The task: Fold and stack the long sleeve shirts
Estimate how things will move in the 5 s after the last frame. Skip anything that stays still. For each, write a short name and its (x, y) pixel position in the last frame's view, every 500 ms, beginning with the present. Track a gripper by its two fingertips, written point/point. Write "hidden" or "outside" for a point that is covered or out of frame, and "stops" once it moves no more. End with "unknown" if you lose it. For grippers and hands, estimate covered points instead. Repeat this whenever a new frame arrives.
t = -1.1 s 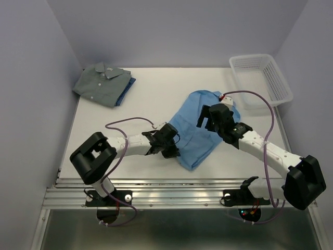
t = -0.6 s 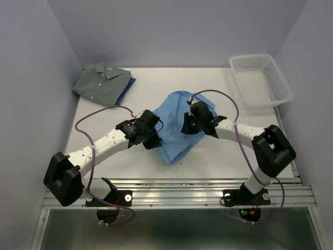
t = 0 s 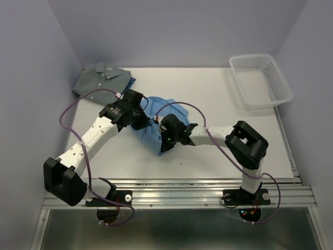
light blue shirt: (158, 122) (159, 122) (161, 121) (163, 117) (165, 115) (166, 114) (165, 113) (164, 113) (149, 116) (151, 118) (157, 115)
robot's left gripper: (150, 124)/(150, 124) (154, 124)/(154, 124) (154, 123)/(154, 123) (163, 109)/(163, 109) (173, 104)/(174, 104) (172, 99)/(187, 96) (143, 99)/(158, 93) (130, 118)/(145, 110) (118, 136)/(131, 126) (119, 137)/(131, 126) (120, 122)/(132, 112)
robot's right gripper: (157, 151)/(157, 151) (161, 146)/(162, 145) (189, 117)/(191, 116) (186, 120)/(187, 120) (187, 120)/(189, 120) (192, 96)/(209, 96) (173, 104)/(186, 96) (169, 106)/(169, 106) (142, 109)/(143, 109) (149, 109)/(150, 109) (167, 109)/(169, 110)

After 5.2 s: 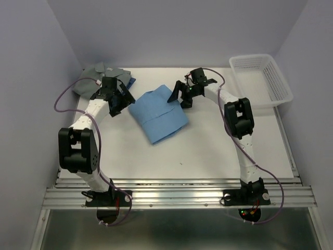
light blue shirt: (159, 114) (159, 114) (165, 119) (169, 124) (167, 121) (162, 113) (140, 100) (107, 83) (103, 77) (104, 77) (106, 80)
robot's left gripper: (121, 112)/(134, 102) (138, 97)/(152, 91) (143, 125)/(156, 119) (145, 127)/(161, 121) (138, 126)/(154, 123) (156, 119)/(156, 119) (126, 81)/(126, 81) (97, 64)/(97, 64) (95, 53)/(95, 53) (95, 55)/(95, 55) (78, 59)/(92, 65)
robot's right gripper: (167, 103)/(176, 109) (170, 105)/(184, 107) (165, 117)/(179, 118) (173, 108)/(186, 106) (179, 109)/(192, 105) (182, 107)/(196, 102) (189, 104)/(204, 99) (192, 102)/(209, 97) (194, 100)/(211, 96) (195, 100)/(212, 96) (199, 99)/(216, 96)

